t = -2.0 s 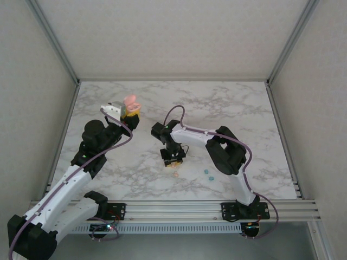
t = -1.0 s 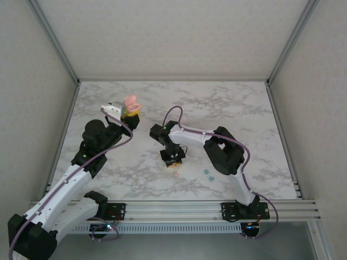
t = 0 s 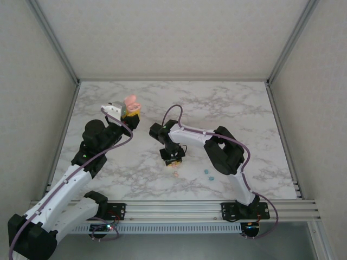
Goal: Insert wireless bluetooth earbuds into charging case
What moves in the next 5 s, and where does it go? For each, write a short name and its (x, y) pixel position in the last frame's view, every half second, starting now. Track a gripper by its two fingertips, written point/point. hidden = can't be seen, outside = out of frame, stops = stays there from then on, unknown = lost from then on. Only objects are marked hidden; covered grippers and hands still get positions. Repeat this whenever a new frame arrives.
pink charging case: (132, 104) (133, 104) (133, 104) (137, 104) (146, 105) (157, 107) (166, 107) stops
pink earbud: (174, 165) (174, 164) (175, 163) (172, 140) (171, 121) (170, 113) (169, 108) (167, 108) stops
robot's left gripper: (132, 107)/(138, 110) (132, 107)/(138, 110) (132, 107)/(138, 110) (133, 108)/(139, 110) (145, 109)/(150, 113) (159, 111)/(163, 117) (167, 110)/(170, 116) (168, 109)/(171, 114) stops
robot's right gripper: (170, 164)/(174, 162) (171, 164)/(175, 163) (172, 163)/(175, 162) (169, 132)/(171, 134) (170, 117)/(170, 118) (170, 107)/(170, 109) (168, 103)/(169, 105) (166, 103)/(168, 105) (165, 104)/(167, 106) stops

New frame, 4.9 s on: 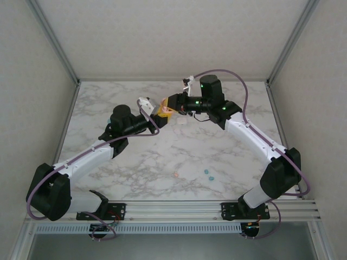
robot's left gripper: (168, 108)/(171, 114) (168, 107)/(171, 113) (168, 107)/(171, 113) (167, 106)/(171, 112) (168, 108)/(171, 114) (168, 108)/(171, 114) (168, 108)/(171, 113) (169, 109)/(172, 115) (171, 112)/(173, 118) stops
robot's right gripper: (163, 103)/(165, 104) (164, 103)/(166, 104) (163, 102)/(167, 104) (164, 102)/(167, 103) (164, 101)/(168, 103) (164, 101)/(169, 102) (166, 101)/(169, 102) (166, 104)/(169, 104) (166, 110)/(168, 107) (166, 114)/(168, 108) (168, 116)/(171, 106)

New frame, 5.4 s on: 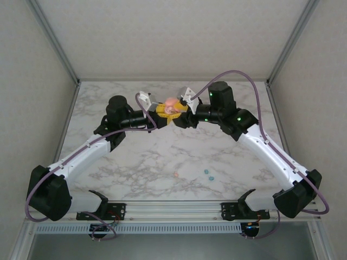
pink charging case: (172, 106) (168, 101) (166, 100) (166, 101) (166, 101) (166, 102) (167, 102) (167, 102) stops
pink earbud: (169, 109) (166, 104) (165, 102) hidden hidden hidden hidden hidden (164, 106) hidden (166, 107)
robot's left gripper: (172, 110)/(173, 116) (167, 104)/(171, 110) (167, 102)/(171, 108) (167, 103)/(171, 109) (167, 103)/(171, 109) (167, 104)/(171, 110) (167, 105)/(171, 111) (167, 106)/(170, 111) (169, 107)/(171, 113) (171, 111)/(172, 117) (171, 110)/(172, 117)
robot's right gripper: (170, 115)/(174, 105) (169, 98)/(176, 95) (166, 100)/(172, 101) (163, 99)/(168, 100) (163, 100)/(167, 100) (163, 101)/(167, 101) (162, 102)/(167, 101) (164, 103)/(167, 102) (165, 104)/(167, 102) (163, 109)/(165, 105) (163, 110)/(166, 104)

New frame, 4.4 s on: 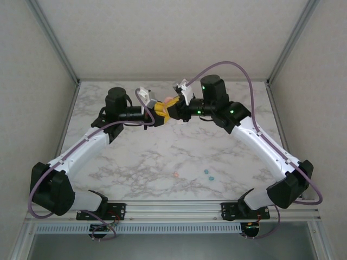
pink charging case: (169, 104) (169, 104) (170, 103) (169, 102) (168, 101) (168, 100) (168, 100) (168, 100) (162, 100) (153, 98) (143, 102)
pink earbud: hidden (166, 107) (167, 107) (167, 105) (166, 103) (165, 102) (165, 102) hidden (158, 103) (151, 102) (142, 106)
robot's left gripper: (170, 110)/(171, 116) (171, 111)/(172, 117) (171, 109)/(172, 115) (170, 107)/(172, 113) (167, 102)/(170, 107) (168, 102)/(171, 107) (168, 102)/(171, 108) (168, 103)/(171, 108) (165, 102)/(169, 108) (151, 102)/(156, 107) (139, 108)/(144, 114)
robot's right gripper: (164, 107)/(166, 104) (163, 110)/(166, 105) (165, 110)/(170, 100) (174, 94)/(179, 91) (167, 98)/(173, 100) (164, 94)/(169, 96) (163, 96)/(168, 97) (162, 97)/(166, 98) (172, 100)/(179, 100) (190, 138)/(196, 138) (176, 171)/(185, 170)

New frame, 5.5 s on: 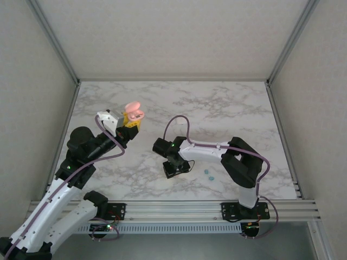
pink charging case: (134, 111) (136, 111) (136, 111) (138, 111) (138, 111) (138, 110) (138, 110) (138, 110) (138, 110) (142, 111) (154, 113)
pink earbud: (133, 116) (134, 115) (135, 115) (136, 115) (137, 115) (137, 115) (137, 115) (137, 115) (137, 115) (140, 115) (151, 116)
robot's left gripper: (133, 115)/(139, 120) (134, 115)/(139, 120) (135, 114)/(141, 120) (135, 114)/(141, 120) (136, 114)/(142, 119) (136, 114)/(142, 119) (136, 114)/(142, 119) (136, 114)/(142, 119) (136, 114)/(142, 119) (140, 113)/(146, 119) (155, 115)/(159, 121)
robot's right gripper: (170, 175)/(178, 171) (179, 174)/(186, 170) (186, 163)/(194, 161) (175, 168)/(185, 172) (174, 167)/(183, 171) (174, 163)/(181, 166) (176, 164)/(182, 165) (178, 166)/(183, 167) (181, 166)/(185, 166) (178, 148)/(182, 148) (172, 116)/(176, 115)

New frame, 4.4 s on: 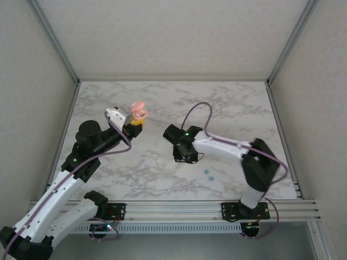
pink charging case: (139, 110) (151, 112) (159, 113) (160, 114) (160, 115) (160, 114) (160, 114) (160, 115) (160, 113) (160, 111) (162, 114)
pink earbud: (138, 115) (149, 116) (156, 117) (157, 118) (157, 118) (157, 118) (157, 118) hidden hidden hidden hidden
robot's left gripper: (138, 114)/(143, 119) (154, 114)/(158, 120) (159, 118)/(162, 125) (160, 119)/(163, 125) (160, 119)/(163, 125) (159, 118)/(162, 124) (159, 117)/(162, 124) (159, 114)/(162, 121) (160, 112)/(163, 118) (161, 110)/(164, 117) (162, 112)/(166, 120)
robot's right gripper: (180, 158)/(184, 159) (176, 117)/(179, 117) (164, 113)/(167, 112) (161, 113)/(164, 111) (163, 115)/(167, 113) (163, 114)/(169, 111) (167, 94)/(176, 97) (166, 106)/(175, 108) (165, 107)/(170, 114) (161, 106)/(163, 112) (164, 110)/(165, 112)

